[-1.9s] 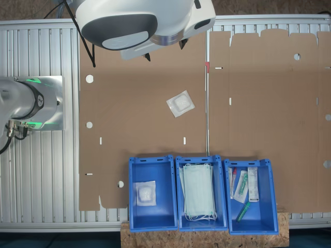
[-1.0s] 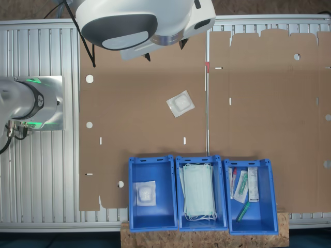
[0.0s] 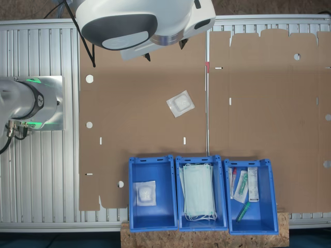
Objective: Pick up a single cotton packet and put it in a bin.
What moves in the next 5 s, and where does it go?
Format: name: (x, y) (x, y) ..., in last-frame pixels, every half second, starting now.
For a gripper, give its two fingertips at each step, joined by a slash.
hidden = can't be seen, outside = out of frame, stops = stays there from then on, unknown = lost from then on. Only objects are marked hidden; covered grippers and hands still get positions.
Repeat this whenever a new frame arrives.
robot gripper: (150, 61)/(182, 50) (150, 61)/(182, 50) (150, 61)/(182, 50) (150, 61)/(182, 50) (150, 61)/(182, 50) (150, 61)/(182, 50) (152, 62)/(184, 50) (157, 69)/(188, 58) (163, 78)/(192, 68) (168, 86)/(195, 76) (170, 94)/(195, 84)

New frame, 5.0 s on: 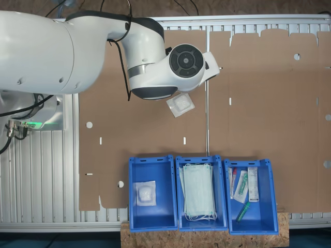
robot gripper: (170, 94)/(194, 85) (169, 99)/(192, 91) (170, 105)/(192, 98) (170, 107)/(192, 99) (170, 107)/(191, 100) (170, 107)/(191, 100) (170, 107)/(191, 100) (170, 107)/(190, 100) (175, 105)/(186, 101) (178, 104)/(185, 102) (178, 104)/(185, 102)

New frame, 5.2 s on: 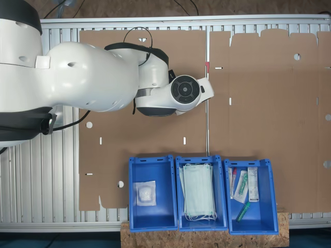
white square cotton packet: (182, 103) (185, 102) (187, 102) hidden hidden hidden hidden hidden hidden hidden (158, 176)
robot gripper: (178, 104)/(185, 102) (182, 103)/(189, 101) (181, 111)/(189, 109) (169, 143)/(178, 141) (158, 170)/(166, 169) (155, 179)/(163, 177) (155, 181)/(164, 179) (155, 183)/(164, 181) (155, 183)/(163, 181) (153, 184)/(164, 181) (147, 187)/(171, 178)

